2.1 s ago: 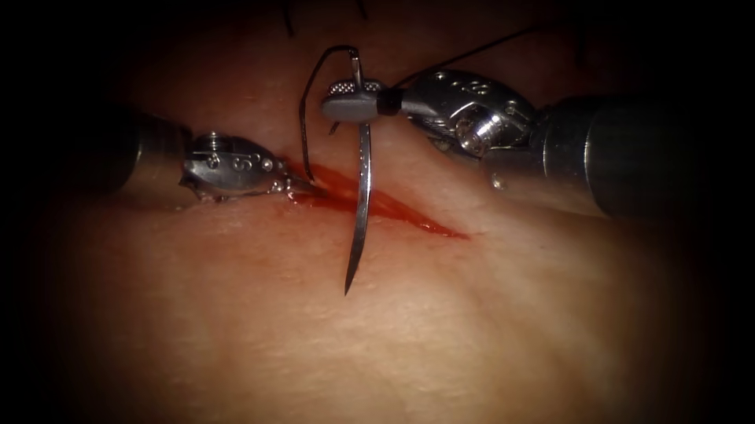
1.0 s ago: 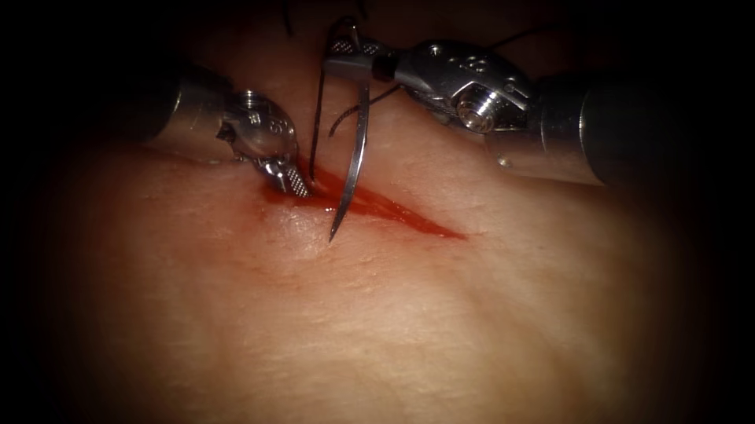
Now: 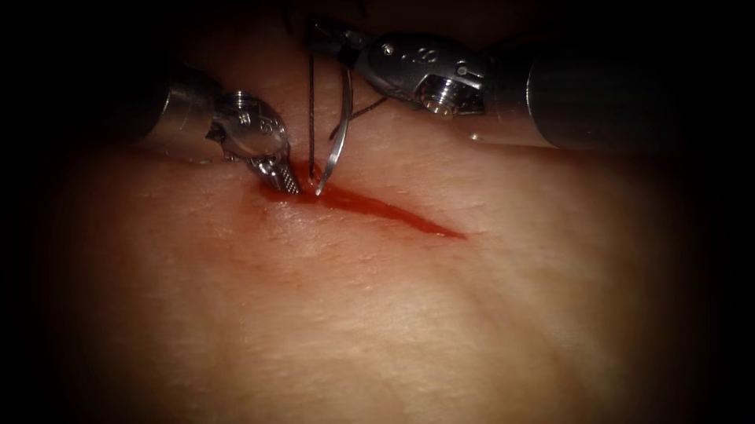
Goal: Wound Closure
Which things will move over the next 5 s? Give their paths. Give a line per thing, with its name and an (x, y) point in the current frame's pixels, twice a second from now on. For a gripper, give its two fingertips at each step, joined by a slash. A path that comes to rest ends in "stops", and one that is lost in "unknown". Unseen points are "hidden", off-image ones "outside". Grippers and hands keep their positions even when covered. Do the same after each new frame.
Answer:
curved metal suture needle: (341, 106) (327, 115) (318, 124) (315, 132) (312, 137) (308, 140) (308, 143) (311, 145) (310, 148) (308, 153) (303, 160)
left gripper: (289, 198)/(298, 192) (287, 196)/(297, 190) (276, 187)/(286, 177) (251, 164)/(261, 147) (240, 183)/(248, 164) (244, 216)/(249, 200) (227, 230)/(234, 215) (205, 239)/(210, 224) (210, 249)/(216, 237) (206, 254)/(212, 242) (202, 258)/(208, 247)
right gripper: (309, 39)/(314, 21) (293, 48)/(299, 31) (282, 59)/(288, 41) (280, 67)/(287, 49) (279, 72)/(285, 53) (280, 76)/(288, 57) (286, 82)/(298, 64) (293, 85)/(306, 70) (295, 89)/(309, 77) (295, 99)/(308, 88) (292, 105)/(305, 97)

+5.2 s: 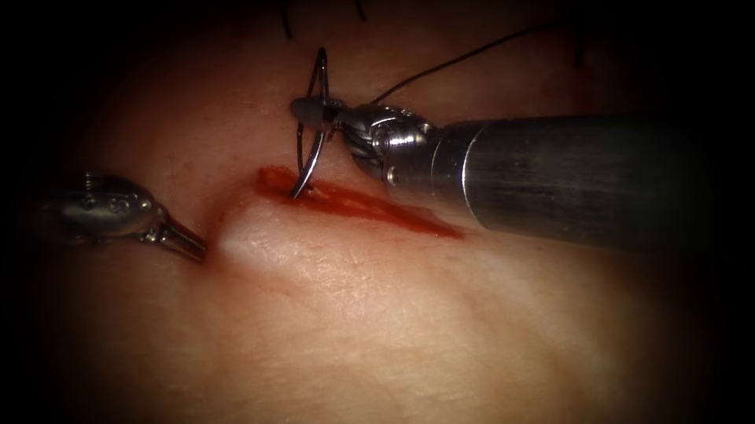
curved metal suture needle: (301, 163) (298, 175) (294, 188) (279, 196) (260, 202) (260, 204) (271, 203) (274, 203) (274, 203) (275, 203) (265, 215)
black suture thread: (370, 98) (370, 103) (370, 107) (367, 105) (363, 102) (361, 103) (360, 107) stops
left gripper: (201, 259)/(206, 249) (199, 259)/(205, 248) (198, 258)/(204, 247) (198, 258)/(204, 248) (198, 258)/(203, 248) (198, 253)/(205, 226) (198, 244)/(208, 190) (209, 272)/(215, 192) (230, 261)/(234, 201) (251, 249)/(253, 211) (248, 256)/(252, 231)
right gripper: (290, 107)/(303, 100) (292, 121)/(304, 116) (294, 135)/(304, 131) (268, 134)/(278, 132) (235, 130)/(245, 128) (241, 140)/(259, 129) (274, 160)/(303, 133) (340, 181)/(363, 146) (355, 187)/(376, 150) (370, 193)/(389, 153) (378, 197)/(396, 156)

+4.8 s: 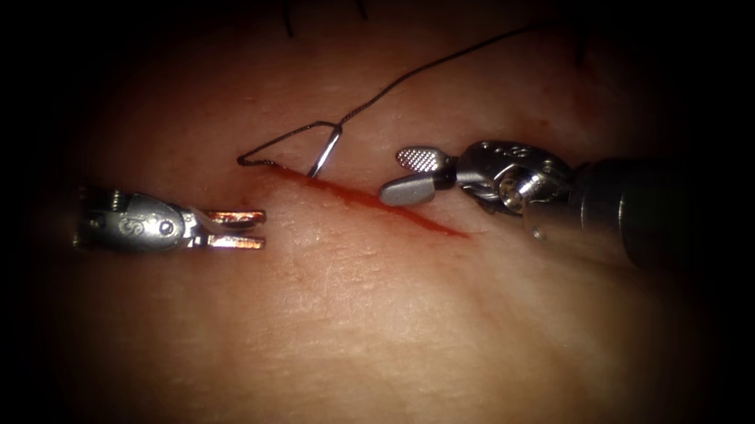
curved metal suture needle: (275, 204) (250, 231) (187, 234) (181, 101) (195, 18) hidden hidden hidden hidden hidden hidden
black suture thread: (360, 110) (359, 114) (361, 114) (346, 106) (339, 100) (337, 100) (334, 102) (330, 104) (331, 105) (332, 108) (328, 112)
left gripper: (264, 243)/(264, 217) (223, 276)/(233, 252) (167, 282)/(185, 254) (154, 142)/(166, 112) (163, 41)/(172, 14) outside outside outside outside outside outside
right gripper: (379, 197)/(396, 155) (378, 198)/(394, 157) (375, 201)/(393, 160) (374, 201)/(392, 159) (369, 199)/(386, 158) (358, 201)/(376, 159) (311, 224)/(330, 172) (244, 246)/(264, 183) (235, 246)/(255, 183) (234, 247)/(252, 188) (239, 228)/(243, 219)

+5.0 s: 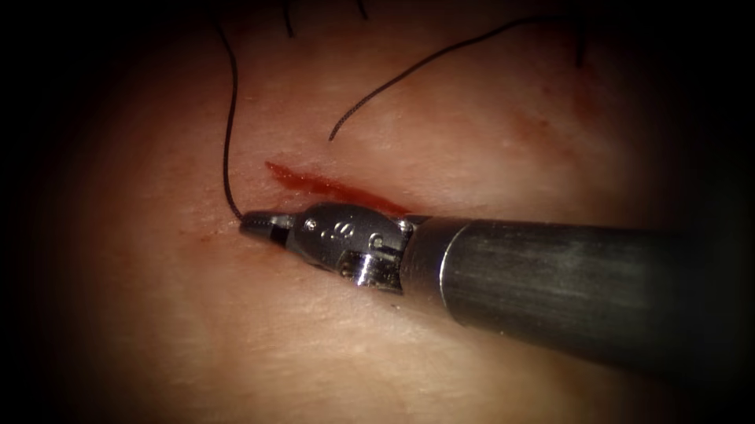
curved metal suture needle: hidden (165, 67) (136, 166) (124, 222) (77, 212) hidden hidden hidden hidden hidden (100, 192)
black suture thread: (328, 112) (328, 124) (315, 181) (311, 212) (299, 185) (294, 168) (296, 153) (299, 145) (308, 153) (326, 185) (344, 217)
left gripper: outside (112, 98)/(112, 71) (132, 211)/(127, 184) (116, 273)/(113, 245) (57, 265)/(54, 238) outside outside outside outside outside (88, 241)/(83, 216)
right gripper: (239, 228)/(243, 219) (281, 252)/(284, 243) (343, 351)/(347, 341) (346, 415)/(352, 392) (361, 395)/(376, 316) (348, 332)/(363, 254) (295, 272)/(309, 210) (257, 254)/(265, 225) (235, 244)/(239, 233) outside outside

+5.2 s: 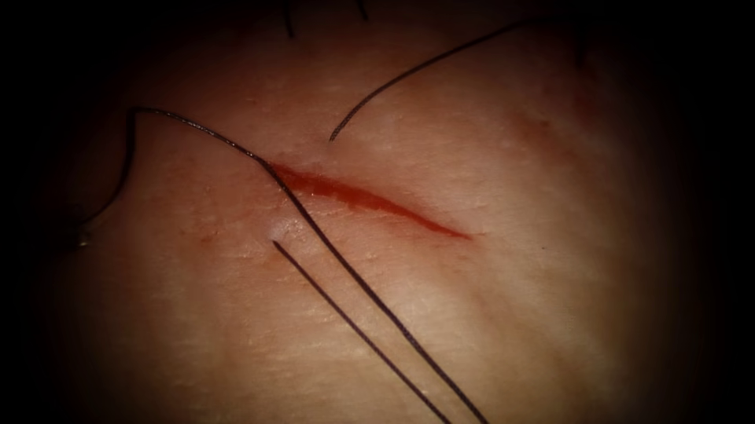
curved metal suture needle: (100, 192) (261, 200) (288, 165) (222, 124) (184, 117) (197, 111) (219, 110) (236, 109) (237, 112) (240, 122) (247, 138)
black suture thread: (352, 230) (425, 238) (449, 236) (435, 223) (422, 209) (426, 206) (430, 212) (433, 217) (433, 218) (438, 227) (445, 237)
left gripper: (88, 241)/(83, 216) (267, 248)/(265, 219) (295, 214)/(296, 183) (216, 174)/(217, 143) (168, 165)/(167, 134) (185, 155)/(184, 124) (210, 153)/(212, 123) (230, 153)/(234, 123) (230, 155)/(234, 126) (232, 169)/(237, 140) (238, 188)/(244, 158)
right gripper: outside (495, 422)/(500, 416) (518, 422)/(523, 416) (539, 422)/(545, 395) (575, 414)/(585, 348) (570, 376)/(583, 302) (404, 316)/(424, 242) (267, 269)/(294, 197) (251, 274)/(279, 212) (256, 277)/(274, 242) (293, 305)/(306, 291)

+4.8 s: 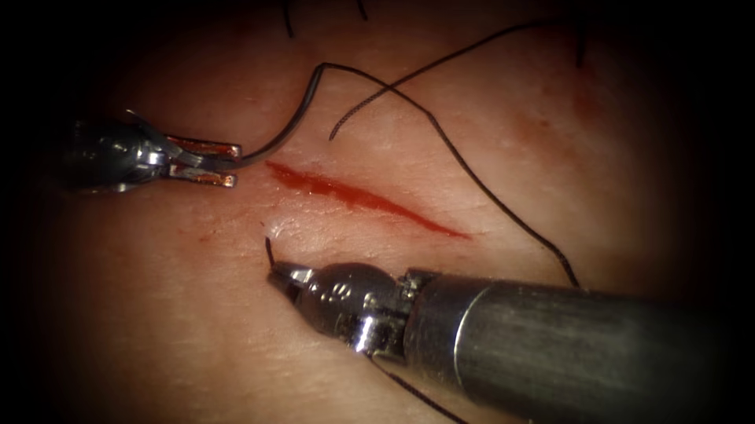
curved metal suture needle: (243, 132) (254, 147) (264, 163) (265, 151) (263, 144) (263, 144) (269, 161) (271, 165) (271, 164) (267, 159) (263, 155)
black suture thread: (442, 236) (448, 239) (453, 243) (451, 240) (452, 238) (455, 239) (460, 242) (458, 243) (457, 241) stops
left gripper: (235, 181)/(239, 152) (243, 197)/(250, 167) (252, 212)/(260, 182) (252, 200)/(261, 169) (250, 192)/(260, 161) (250, 193)/(260, 161) (257, 211)/(265, 180) (260, 214)/(269, 184) (257, 214)/(266, 183) (253, 210)/(261, 179) (248, 206)/(257, 176)
right gripper: (268, 278)/(276, 266) (331, 344)/(350, 329) (394, 411)/(424, 393) (330, 299)/(376, 243) (281, 258)/(311, 220) (256, 261)/(267, 251) (276, 313)/(285, 303) outside (324, 413)/(342, 390) (291, 357)/(305, 317) (257, 300)/(267, 244)

